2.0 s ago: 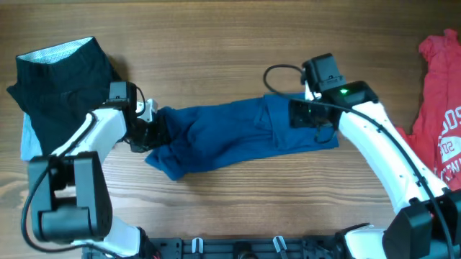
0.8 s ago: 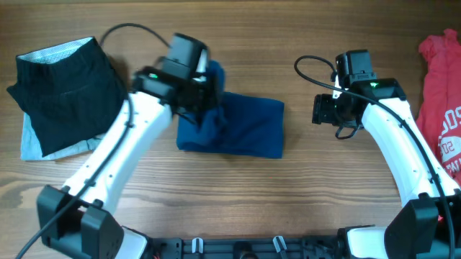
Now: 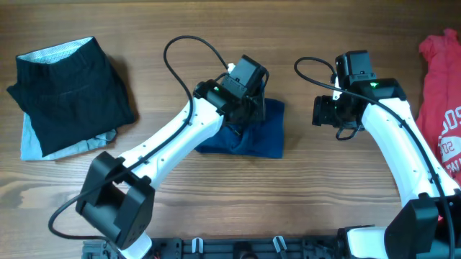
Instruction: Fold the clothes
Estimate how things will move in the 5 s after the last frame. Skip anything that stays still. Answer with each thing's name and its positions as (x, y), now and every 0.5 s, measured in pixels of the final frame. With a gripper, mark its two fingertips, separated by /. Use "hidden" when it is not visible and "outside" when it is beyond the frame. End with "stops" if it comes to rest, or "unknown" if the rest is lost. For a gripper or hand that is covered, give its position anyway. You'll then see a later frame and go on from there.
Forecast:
blue shirt: (241, 127) (243, 126) (240, 126) (240, 126) (240, 125) (237, 126) (230, 131) (228, 132) (226, 134) (224, 135) (222, 136)
robot's left gripper: (253, 108)/(253, 108) (257, 109)/(267, 109) (226, 98)/(240, 97) (200, 100)/(214, 97) (199, 112)/(210, 110) (193, 119)/(202, 118) (185, 132)/(196, 131) (184, 131)/(198, 129) (184, 131)/(198, 129) (184, 131)/(198, 129) (180, 142)/(190, 140)
robot's right gripper: (317, 117)/(343, 120) (317, 117)/(343, 121) (297, 119)/(320, 118) (274, 114)/(292, 110) (286, 96)/(286, 96) (290, 113)/(301, 112) (275, 129)/(287, 126) (272, 143)/(279, 141) (273, 136)/(273, 136) (290, 121)/(290, 121) (296, 133)/(297, 133)

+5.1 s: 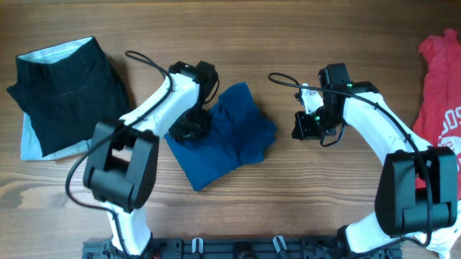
blue shirt: (221, 137) (219, 137) (218, 138) (216, 139) (216, 140) (217, 141) (183, 127) (142, 109) (100, 91) (82, 89) (75, 89)
robot's left gripper: (179, 139)/(189, 137) (164, 108)/(183, 101) (163, 142)/(178, 138) (172, 164)/(177, 163) (161, 125)/(188, 115) (181, 121)/(205, 117) (197, 119)/(199, 119) (118, 90)/(120, 89) (61, 69)/(63, 69) (34, 73)/(36, 72) outside/(29, 67)
robot's right gripper: (294, 136)/(295, 136) (258, 149)/(260, 148) (253, 151)/(255, 150) (261, 119)/(264, 119) (278, 107)/(285, 107) (284, 109)/(293, 109) (285, 110)/(293, 109) (286, 112)/(295, 111) (287, 114)/(295, 113) stops

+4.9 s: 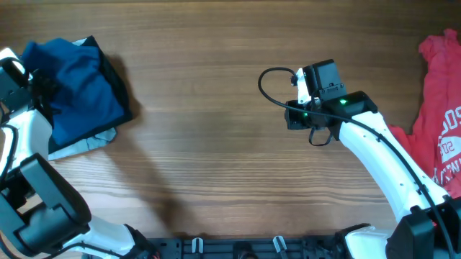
robot's left gripper: (15, 81)/(30, 72) outside/(20, 47) (133, 62)/(168, 57) (139, 90)/(175, 87) (133, 127)/(175, 130) (133, 127)/(175, 130) (133, 127)/(175, 130) (132, 127)/(174, 130) (132, 127)/(174, 130) (132, 127)/(174, 130) (129, 132)/(172, 134)
robot's right gripper: (287, 116)/(296, 115) (275, 116)/(308, 113) (270, 83)/(304, 79) (301, 83)/(341, 80) (325, 128)/(366, 128) (321, 137)/(361, 138) (330, 136)/(371, 138) (321, 138)/(361, 130) (314, 138)/(352, 129) stops

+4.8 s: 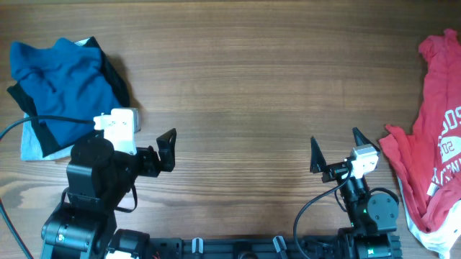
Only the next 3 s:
robot's left gripper: (132, 127)/(174, 130) (118, 157)/(159, 156) (117, 138)/(157, 139) (127, 137)/(165, 139) stops

